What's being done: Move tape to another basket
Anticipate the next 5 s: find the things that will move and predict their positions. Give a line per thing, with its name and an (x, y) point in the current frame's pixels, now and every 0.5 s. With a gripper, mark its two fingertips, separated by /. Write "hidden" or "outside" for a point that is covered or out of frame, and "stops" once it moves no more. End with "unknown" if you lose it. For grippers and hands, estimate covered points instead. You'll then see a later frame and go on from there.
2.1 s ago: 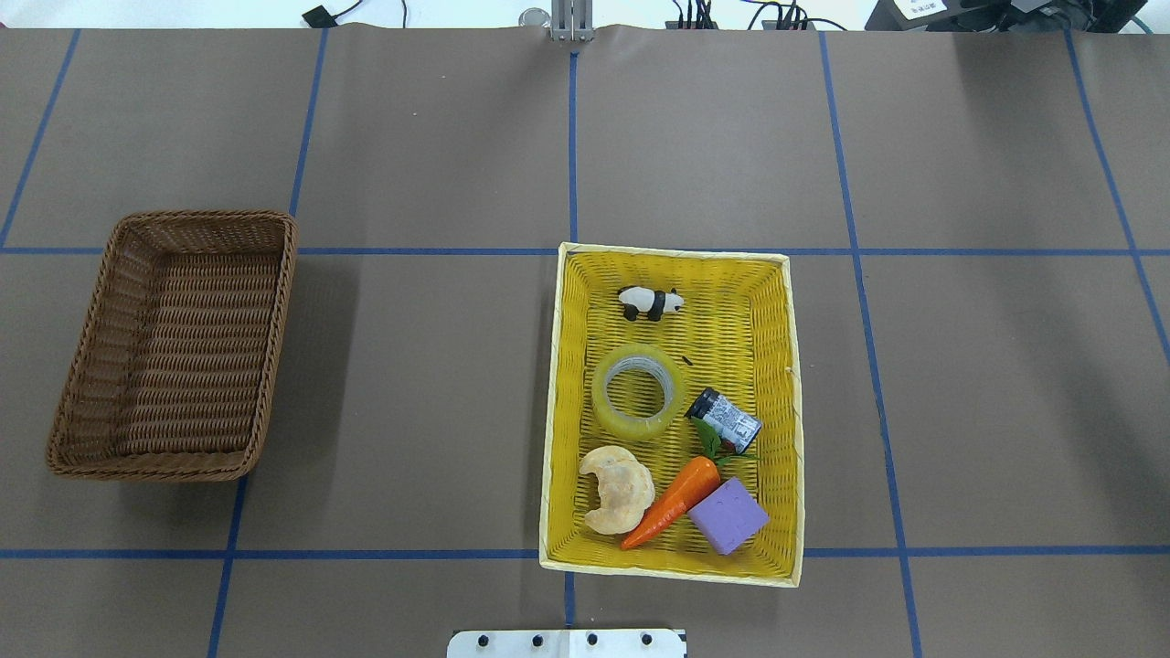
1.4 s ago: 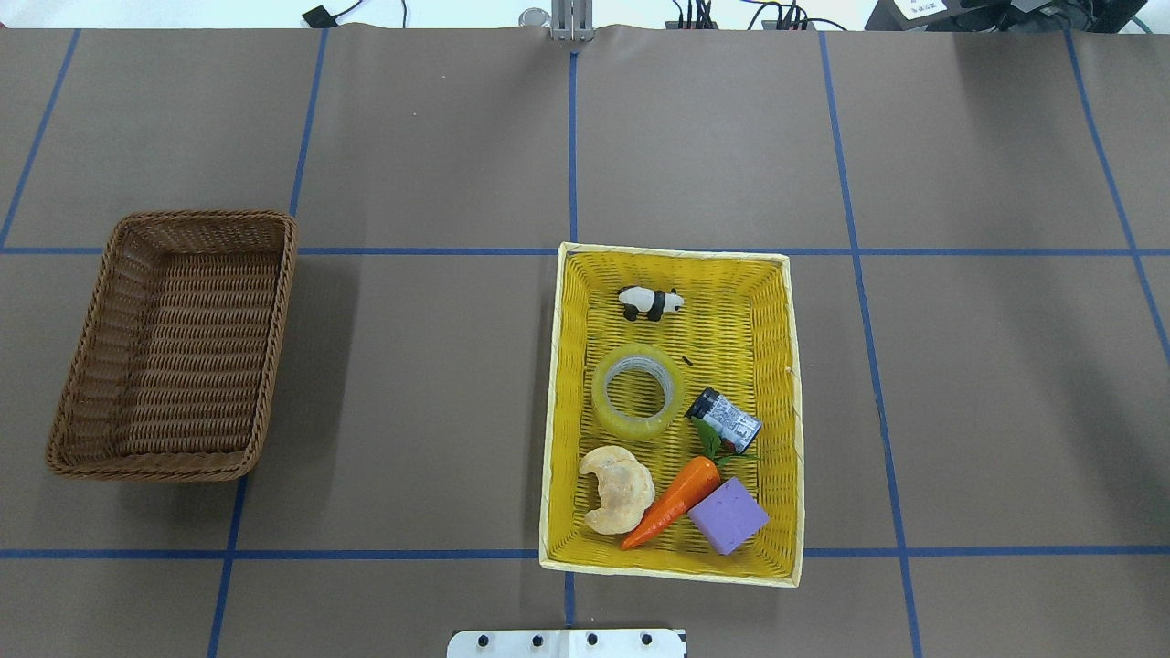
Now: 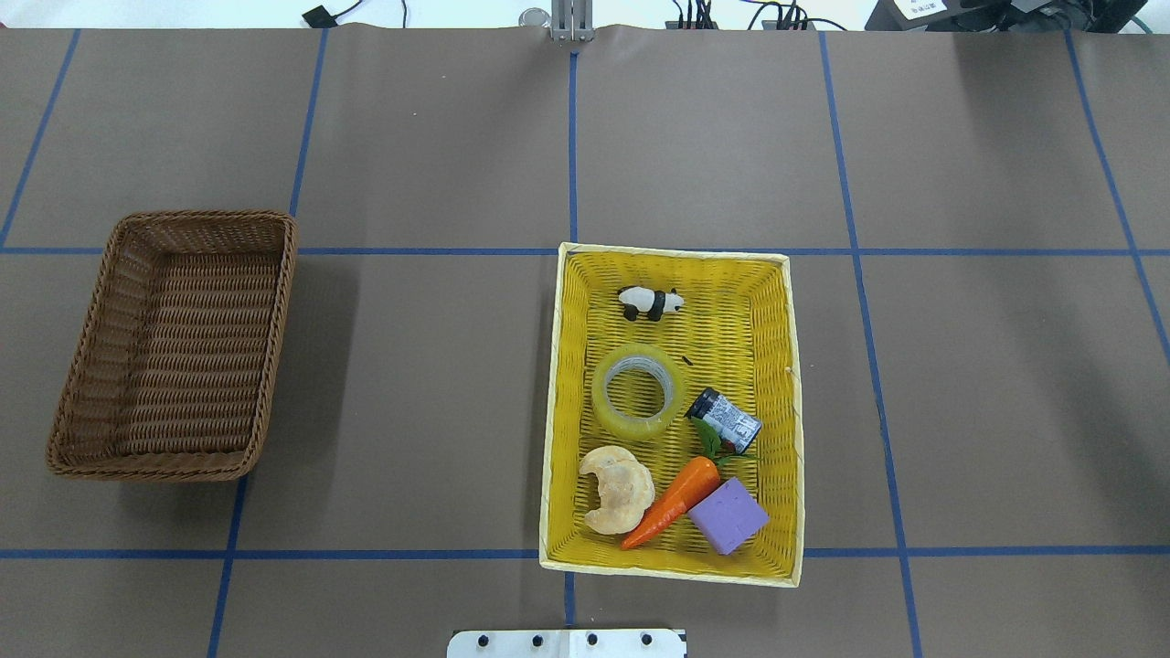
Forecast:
robot's right gripper: outside outside outside outside (1074, 253)/(1130, 228) (915, 273)/(969, 250) (750, 334)/(793, 307) (668, 370)/(711, 337) (651, 371)/(693, 338) (644, 384)/(686, 350) (651, 384)/(663, 375)

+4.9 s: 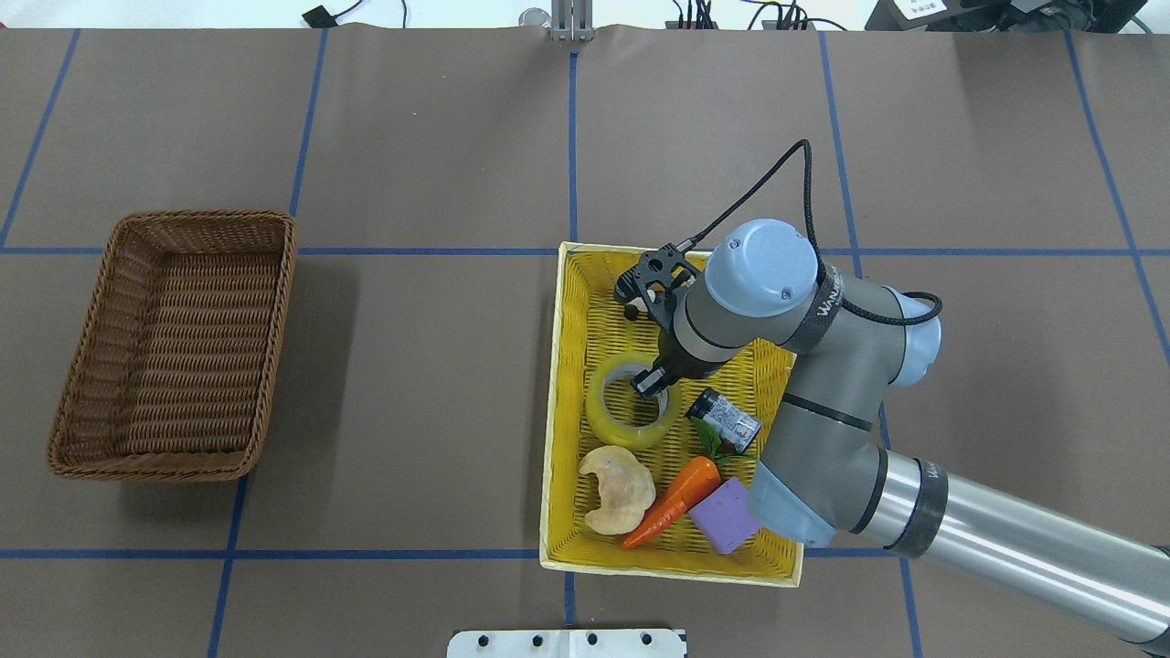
yellow tape roll: (631, 400) (596, 368) (561, 336) (526, 304) (488, 314) (480, 310) (469, 301) (459, 314) (448, 327) (441, 332) (436, 331)
robot's left gripper: outside outside outside (16, 172)/(66, 164) (80, 161)/(120, 150) (151, 180)/(181, 161) (263, 218)/(273, 158) (368, 258)/(363, 179) (389, 271)/(374, 175) (409, 302)/(392, 208) (418, 318)/(402, 228)
robot's right gripper: (648, 387)/(670, 370) (642, 348)/(656, 343) (619, 310)/(635, 312) (559, 314)/(573, 321) (515, 334)/(527, 343) (506, 334)/(517, 344) (490, 323)/(500, 334) (468, 334)/(476, 347) (461, 360)/(467, 373) (456, 365)/(461, 379) (449, 359)/(455, 373)

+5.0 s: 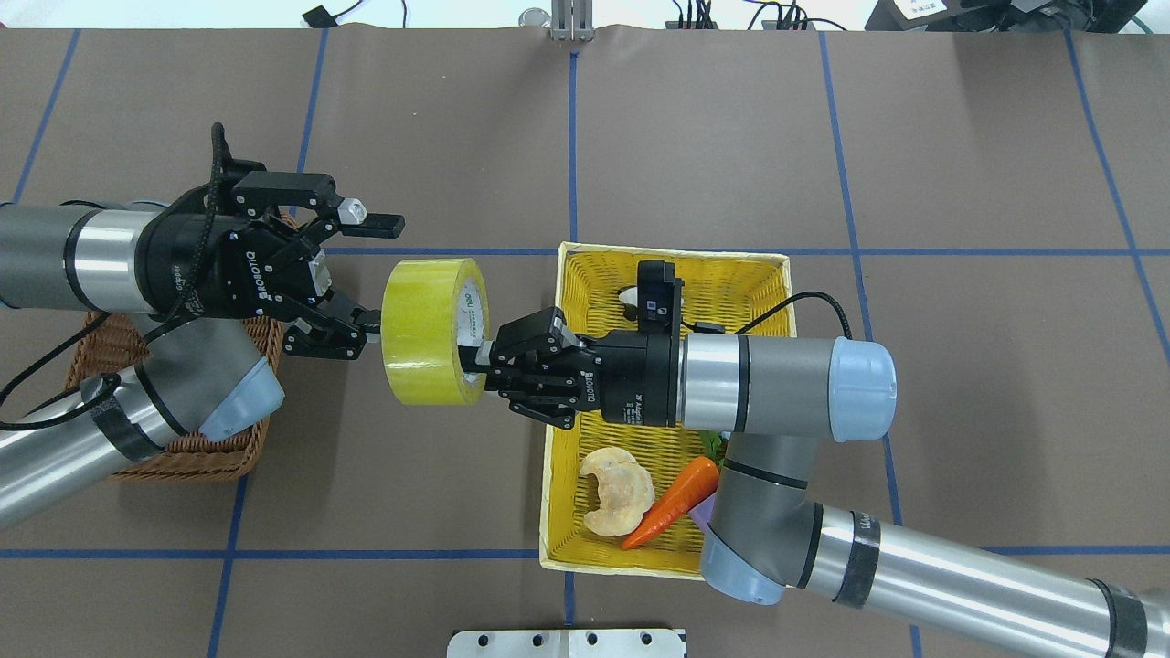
yellow tape roll: (435, 331) (427, 329) (419, 327) (410, 325) (331, 262) (244, 193) (181, 159) (129, 143) (86, 137) (99, 187) (134, 259)
robot's left gripper: (419, 317)/(403, 229) (429, 306)/(416, 239) (429, 291)/(424, 262) (417, 288)/(411, 265) (333, 224)/(325, 204) (256, 165)/(257, 151) (166, 132)/(171, 120) (133, 147)/(141, 139) (106, 135)/(118, 137) (132, 194)/(148, 195) (185, 278)/(202, 279)
robot's right gripper: (449, 359)/(454, 373) (446, 357)/(452, 371) (446, 343)/(458, 376) (480, 303)/(499, 367) (615, 272)/(634, 315) (768, 267)/(788, 293) (907, 226)/(942, 234) (987, 225)/(1033, 219) (1007, 225)/(1054, 217) (1021, 227)/(1070, 220) (1051, 231)/(1105, 225)

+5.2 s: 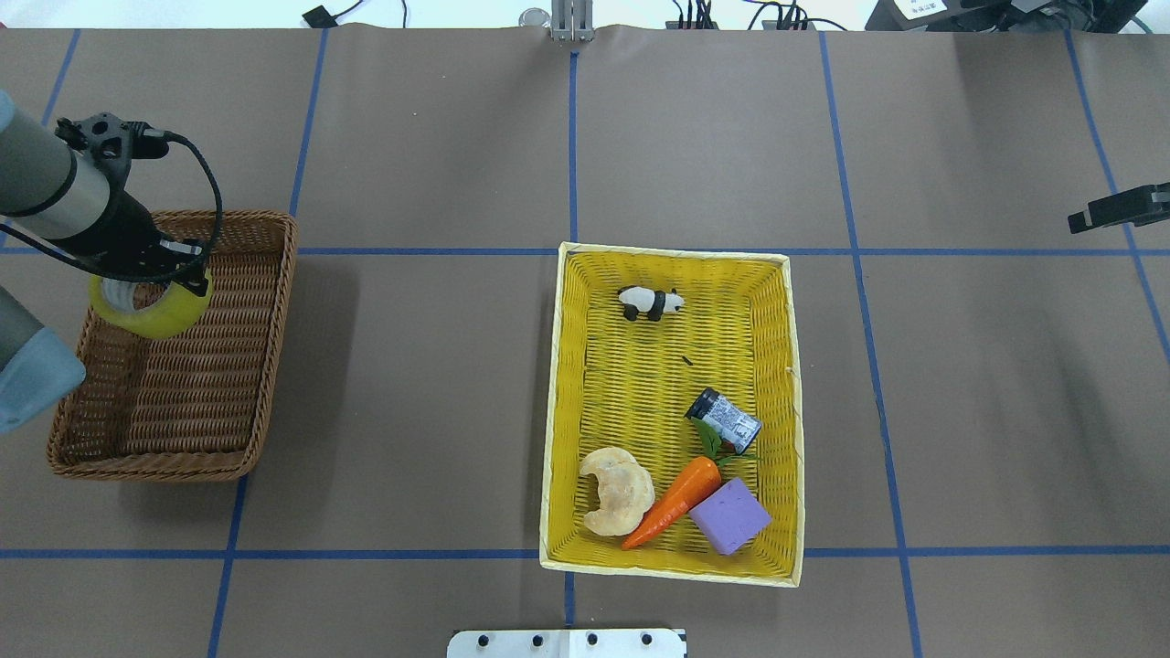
yellow tape roll: (150, 289) (160, 298) (172, 307) (188, 311) stops
robot's left gripper: (186, 287)/(203, 287) (194, 300)/(211, 301) (207, 305)/(223, 305) (211, 310)/(229, 310) (171, 273)/(240, 274) (24, 203)/(95, 216) outside outside outside outside outside
robot's right gripper: (1067, 223)/(1124, 216) (1128, 221)/outside (1128, 224)/outside (1119, 226)/outside (1115, 223)/outside (1118, 219)/outside (1150, 201)/outside (1165, 203)/outside outside outside outside

